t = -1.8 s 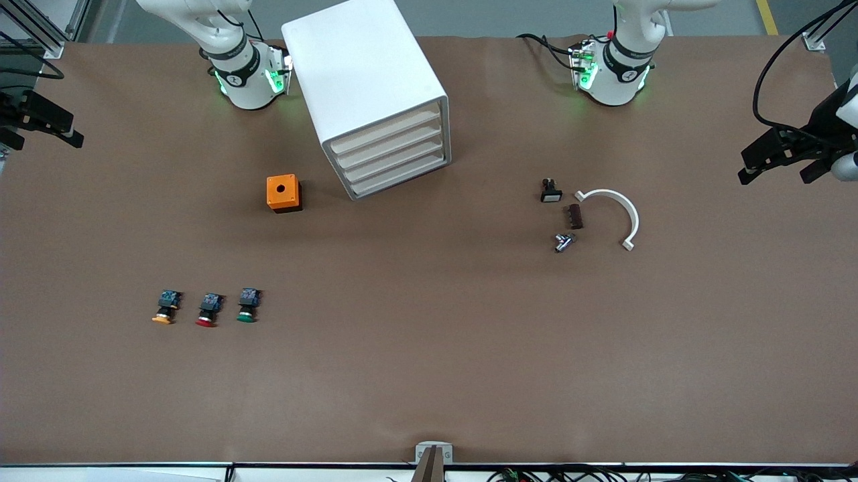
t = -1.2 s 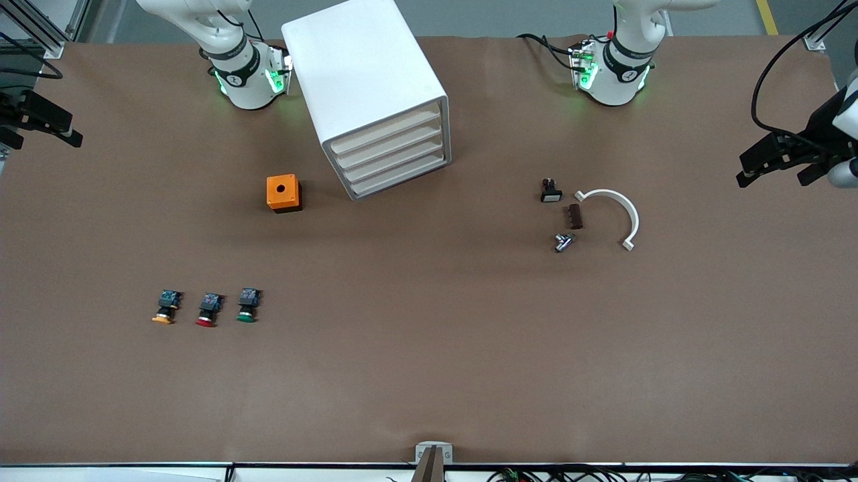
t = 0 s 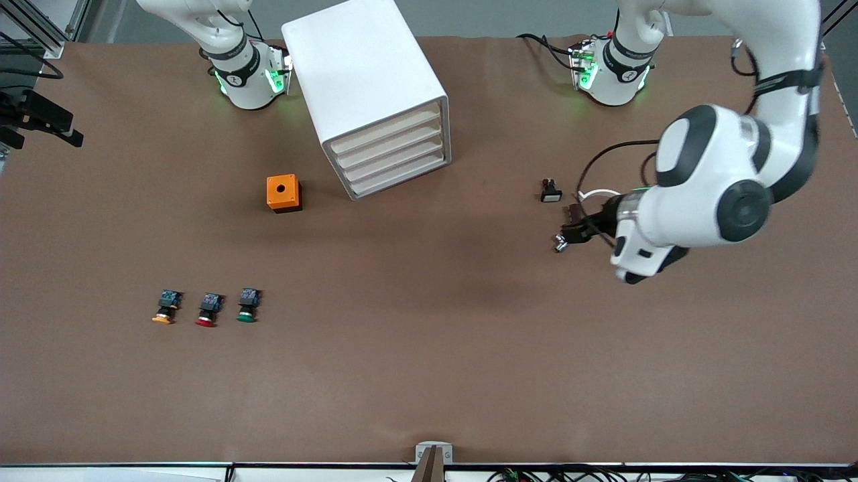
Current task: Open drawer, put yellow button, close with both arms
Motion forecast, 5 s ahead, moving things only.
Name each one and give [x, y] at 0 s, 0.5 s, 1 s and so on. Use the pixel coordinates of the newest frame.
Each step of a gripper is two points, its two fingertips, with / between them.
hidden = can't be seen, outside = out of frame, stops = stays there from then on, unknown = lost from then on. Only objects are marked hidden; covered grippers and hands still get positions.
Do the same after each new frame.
yellow push button: [166, 307] [166, 307] [166, 307] [166, 307] [166, 307] [166, 307] [166, 307] [166, 307] [166, 307] [166, 307] [193, 288]
white cabinet drawer: [369, 91] [369, 91] [369, 91] [369, 91] [369, 91] [369, 91] [370, 95] [375, 105] [383, 123] [391, 139] [393, 143]
robot's left gripper: [563, 230]/[599, 209] [487, 235]/[501, 196] [452, 191]/[456, 156] [430, 159]/[431, 139] [420, 135]/[420, 118] [416, 123]/[416, 112] [415, 118]/[415, 114] [418, 123]/[418, 119] [435, 152]/[435, 148] [445, 169]/[445, 165] [449, 188]/[453, 170]
robot's right gripper: [25, 144]/[80, 142] [24, 144]/[79, 142] [24, 144]/[79, 142] [22, 146]/[76, 145] [60, 219]/[106, 221] [71, 275]/[115, 279] [115, 306]/[152, 311] [133, 307]/[168, 312] [144, 304]/[178, 308] [155, 300]/[180, 303] [162, 298]/[177, 300]

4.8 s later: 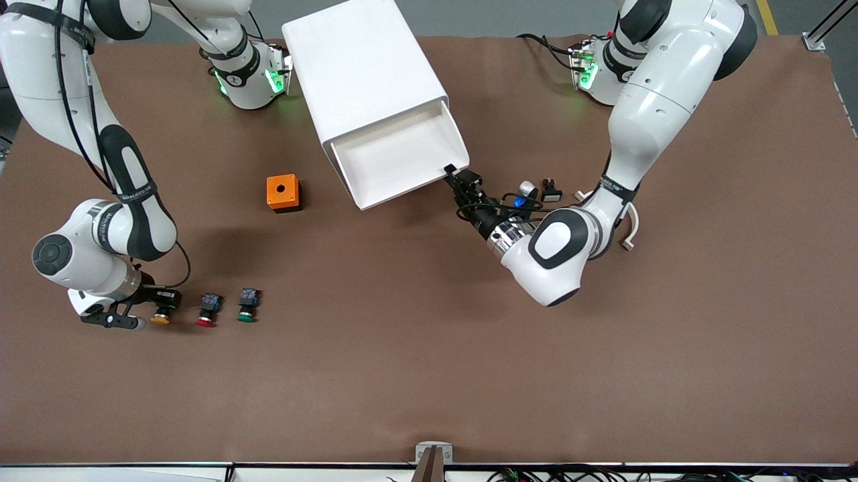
yellow push button: [165, 308] [223, 266] [282, 224] [340, 182] [371, 174] [402, 166] [408, 164] [409, 164] [408, 163] [400, 152] [390, 133]
white cabinet drawer: [393, 143] [393, 143] [393, 143] [393, 143] [393, 143] [393, 143] [393, 143] [393, 143] [392, 142] [386, 130] [376, 109]
robot's left gripper: [446, 174]/[446, 167] [458, 209]/[471, 178] [496, 241]/[520, 207] [494, 244]/[525, 215] [493, 250]/[527, 224] [491, 250]/[527, 226] [476, 247]/[513, 225] [447, 228]/[484, 211] [421, 201]/[458, 186] [403, 183]/[439, 168] [388, 163]/[424, 149]
robot's right gripper: [161, 301]/[175, 303] [168, 282]/[184, 286] [233, 215]/[248, 224] [343, 168]/[357, 179] [395, 149]/[407, 161] [409, 151]/[419, 165] [385, 139]/[414, 166] [273, 173]/[318, 187] [159, 185]/[209, 188] [78, 185]/[130, 183] [65, 184]/[116, 182]

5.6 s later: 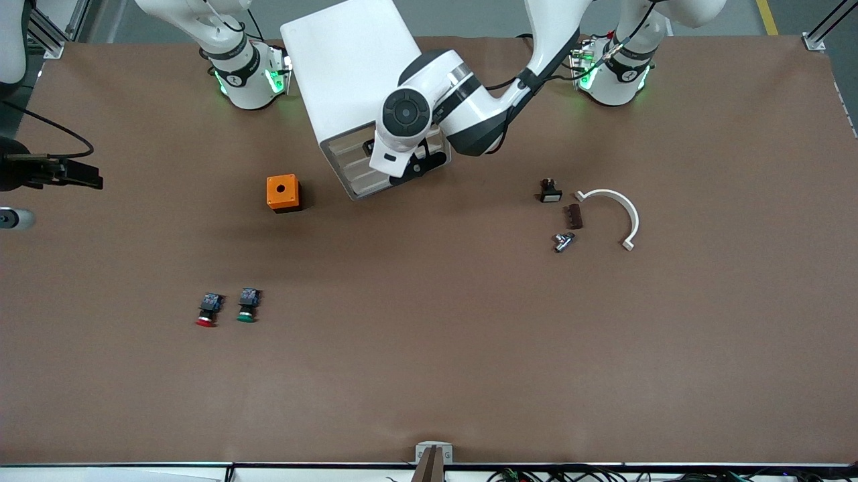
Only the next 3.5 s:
robot's left gripper: [378, 147]/[411, 131] [377, 151]/[410, 132] [402, 193]/[436, 173] [504, 181]/[547, 161] [627, 162]/[679, 150] [691, 147]/[745, 144] [719, 149]/[770, 148] [732, 145]/[789, 145]
robot's right gripper: [44, 183]/[99, 183] [39, 178]/[92, 177] [19, 168]/[71, 169] [21, 172]/[75, 171] [13, 160]/[70, 159] [11, 152]/[67, 151] stops

